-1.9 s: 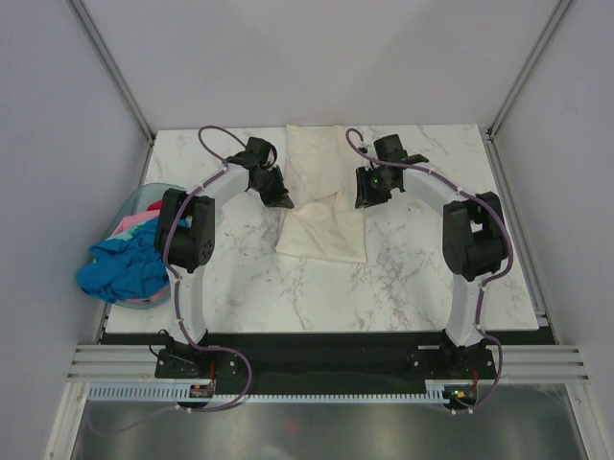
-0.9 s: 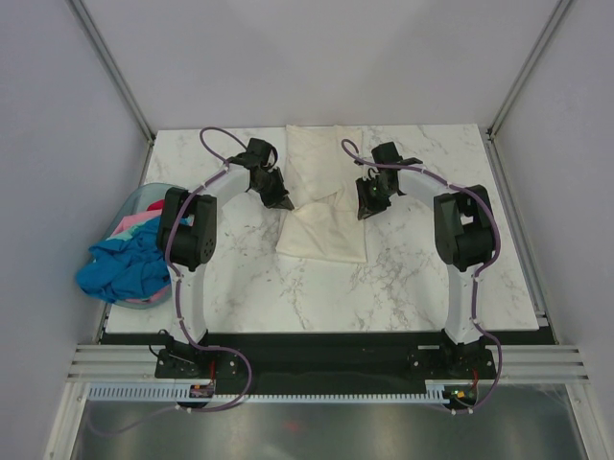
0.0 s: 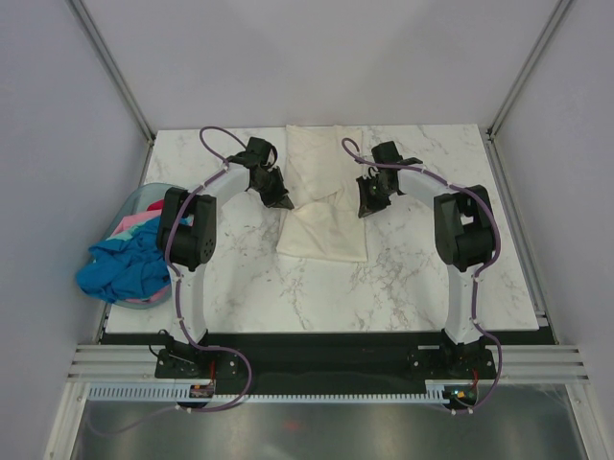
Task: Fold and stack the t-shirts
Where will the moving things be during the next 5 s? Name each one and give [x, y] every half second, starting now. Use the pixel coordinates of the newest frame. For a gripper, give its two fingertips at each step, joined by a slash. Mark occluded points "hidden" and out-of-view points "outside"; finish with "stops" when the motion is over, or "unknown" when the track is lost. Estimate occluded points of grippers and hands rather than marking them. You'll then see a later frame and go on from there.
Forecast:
robot's left gripper: [293, 207]/[293, 207] [294, 206]/[294, 206] [293, 206]/[293, 206] [290, 199]/[290, 199] [289, 191]/[289, 191] [288, 173]/[288, 173] [286, 177]/[290, 174] [290, 196]/[294, 195] [292, 228]/[296, 227] [292, 225]/[295, 223] [284, 238]/[289, 237]
robot's right gripper: [361, 215]/[361, 215] [361, 212]/[361, 212] [362, 203]/[362, 203] [363, 194]/[363, 194] [363, 186]/[363, 186] [360, 168]/[360, 168] [359, 174]/[364, 173] [360, 187]/[366, 186] [361, 227]/[365, 226] [350, 222]/[354, 222] [355, 237]/[360, 237]

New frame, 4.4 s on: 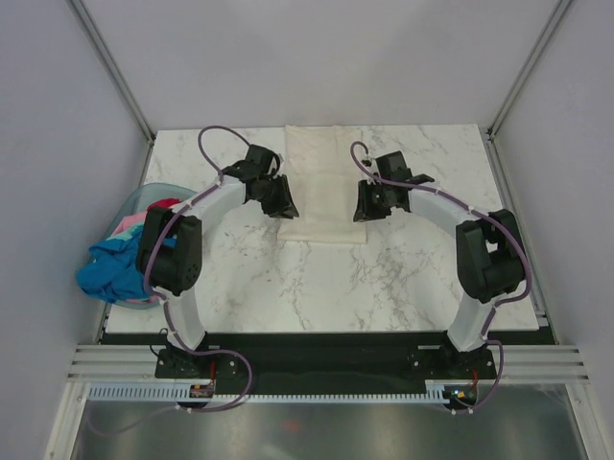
cream t-shirt: [323, 185] [323, 185] [323, 185] [323, 185] [324, 187] [326, 189] [326, 189] [324, 198] [319, 215] [318, 234] [317, 220]
robot's left gripper: [294, 217]/[298, 215] [285, 247]/[288, 246] [275, 230]/[282, 227] [282, 234]/[284, 234] [281, 247]/[281, 247] [280, 243]/[285, 241] [286, 242]/[286, 242] [285, 251]/[285, 251] [283, 274]/[283, 274] [282, 293]/[282, 293] [287, 269]/[287, 269]
robot's right gripper: [354, 220]/[359, 220] [355, 239]/[359, 239] [355, 231]/[365, 230] [358, 239]/[369, 239] [367, 243]/[367, 243] [369, 243]/[369, 243] [369, 243]/[369, 243] [373, 249]/[373, 249] [375, 263]/[375, 263] [377, 279]/[377, 279] [379, 249]/[379, 249]

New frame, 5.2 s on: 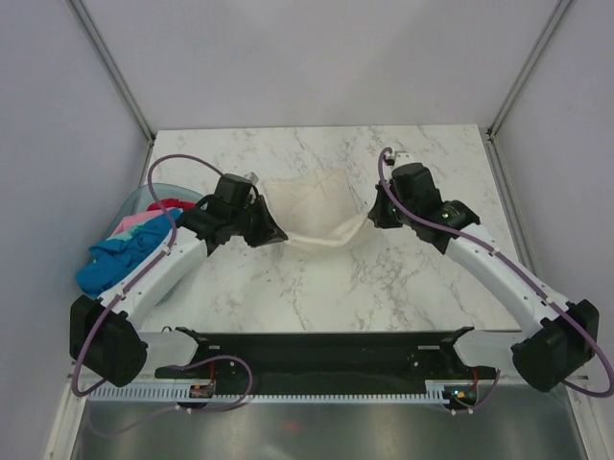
cream t-shirt: [317, 213] [316, 202] [308, 193] [303, 190] [303, 190] [304, 192] [304, 192] [305, 195] [310, 214] stops
robot's left gripper: [285, 237]/[285, 237] [271, 183]/[271, 183] [266, 157]/[266, 157] [259, 162]/[264, 159] [271, 160]/[275, 158] [270, 161]/[276, 158] [260, 161]/[270, 157] [266, 209]/[271, 207] [262, 231]/[267, 229] [273, 204]/[279, 201] [275, 209]/[280, 207]
robot's right gripper: [370, 215]/[370, 215] [352, 158]/[352, 158] [338, 147]/[338, 147] [347, 163]/[358, 164] [334, 189]/[344, 189] [340, 209]/[349, 209] [338, 206]/[350, 204] [341, 214]/[341, 214] [348, 230]/[354, 229] [346, 189]/[359, 188] [350, 182]/[351, 182]

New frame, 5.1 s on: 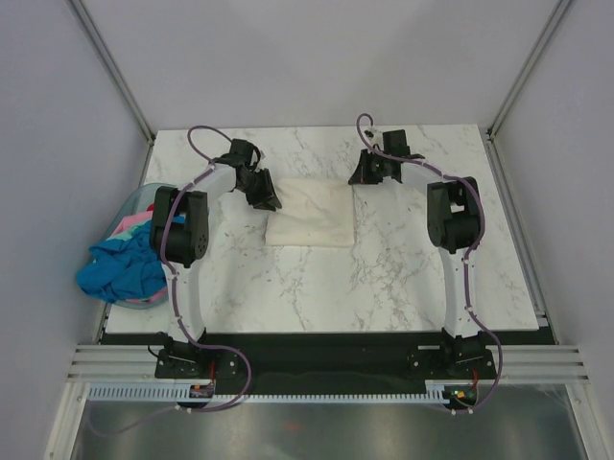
cream t-shirt: [311, 213] [310, 211] [309, 209] [308, 208] [308, 208] [308, 208] [308, 208] [308, 208] [316, 206] [345, 199] [401, 182]
robot's left gripper: [275, 208]/[280, 207] [271, 205]/[278, 202] [280, 179]/[286, 176] [280, 176]/[286, 172] [273, 178]/[278, 176] [264, 229]/[264, 229] [258, 199]/[262, 198] [266, 219]/[270, 217] [267, 216]/[271, 215] stops
robot's right gripper: [351, 182]/[351, 182] [350, 178]/[352, 179] [357, 181]/[358, 181] [347, 223]/[349, 223] [340, 215]/[343, 215] [333, 233]/[339, 233] [344, 191]/[359, 192] [340, 189]/[353, 189] [341, 192]/[341, 192] [382, 186]/[382, 186] [445, 168]/[445, 168]

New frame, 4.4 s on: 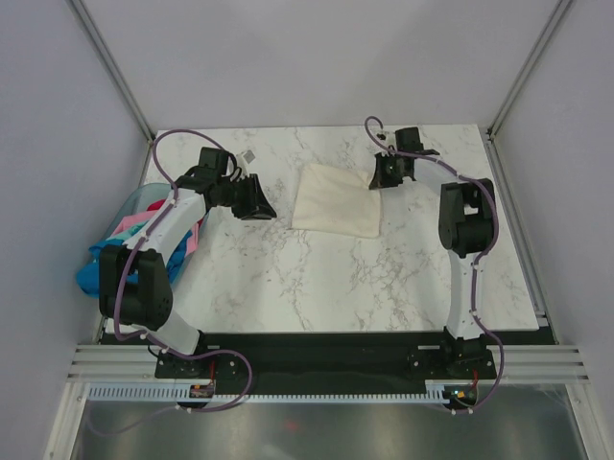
cream t-shirt: [338, 201] [394, 184] [433, 168] [444, 158] stops
robot's left gripper: [271, 216]/[275, 215] [272, 216]/[275, 214] [276, 219]/[279, 218] [283, 223]/[286, 222] [283, 223]/[287, 222] [285, 210]/[289, 209] [284, 209]/[288, 208] [283, 211]/[288, 211] [279, 210]/[284, 210] stops
robot's right gripper: [373, 187]/[373, 187] [439, 171]/[439, 171] [462, 152]/[462, 152] [472, 141]/[472, 141] [463, 139]/[487, 137] [458, 127]/[487, 134] [423, 169]/[423, 169] [398, 174]/[398, 174] [399, 175]/[399, 175] [408, 180]/[408, 180] [400, 182]/[400, 182]

